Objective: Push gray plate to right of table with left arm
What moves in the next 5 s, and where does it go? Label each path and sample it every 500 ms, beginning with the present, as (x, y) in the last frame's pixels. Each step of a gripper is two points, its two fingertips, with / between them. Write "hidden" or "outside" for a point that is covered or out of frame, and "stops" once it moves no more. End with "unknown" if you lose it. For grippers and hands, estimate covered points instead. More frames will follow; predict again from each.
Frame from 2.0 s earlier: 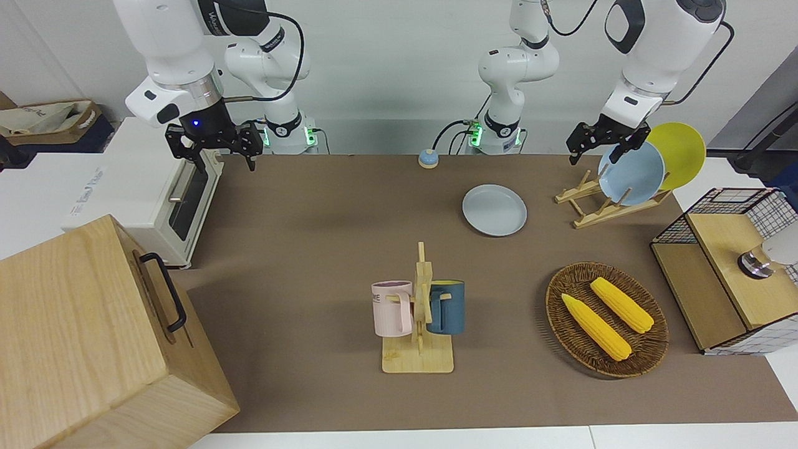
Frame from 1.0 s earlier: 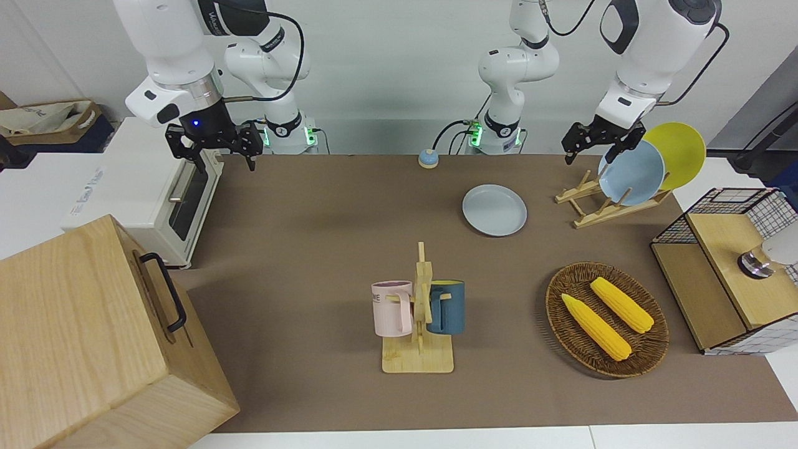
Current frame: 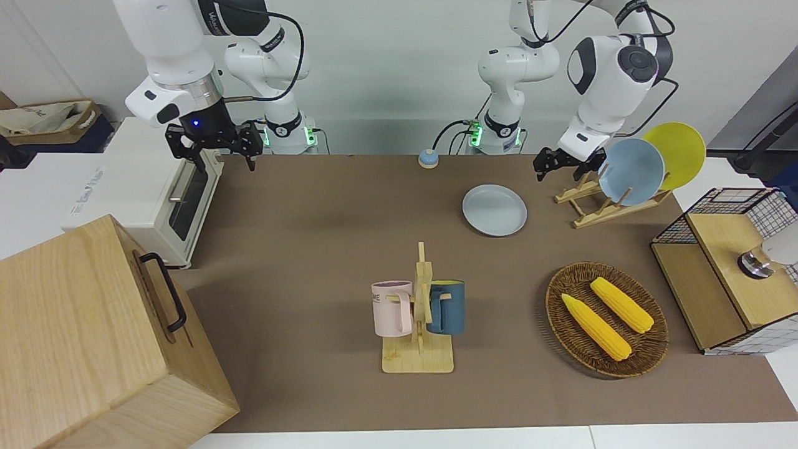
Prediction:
gray plate: (494, 210) (494, 210) (494, 210) (494, 210) (494, 210) (494, 210) (494, 211) (489, 213) (471, 215) (437, 216) (407, 213)
robot's left gripper: (538, 178)/(572, 177) (531, 184)/(563, 183) (526, 192)/(558, 191) (515, 204)/(545, 203) (509, 212)/(537, 212) (513, 214)/(533, 214) (520, 215)/(522, 215) (516, 214)/(517, 214) (495, 216)/(496, 216) (461, 215)/(461, 214) (433, 211)/(433, 211)

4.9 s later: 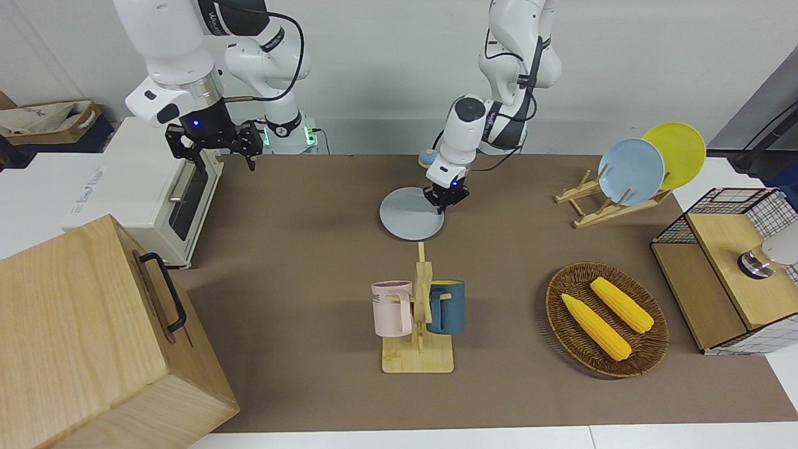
gray plate: (411, 213) (394, 213) (377, 212) (338, 213) (321, 216) stops
robot's left gripper: (440, 212)/(441, 212) (414, 210)/(414, 210) (383, 209)/(384, 209) (358, 213)/(358, 212) (349, 214)/(352, 214) (336, 216)/(361, 214) (336, 217)/(365, 214) (352, 213)/(383, 211) (391, 208)/(424, 206) (446, 203)/(479, 203) (494, 195)/(529, 196)

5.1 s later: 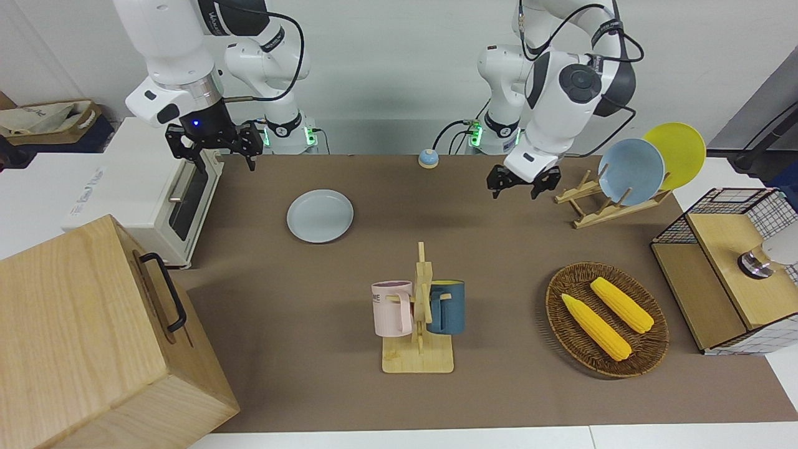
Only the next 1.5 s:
robot's left gripper: (506, 193)/(542, 193) (546, 174)/(583, 175) (561, 164)/(599, 166) (564, 165)/(603, 166)

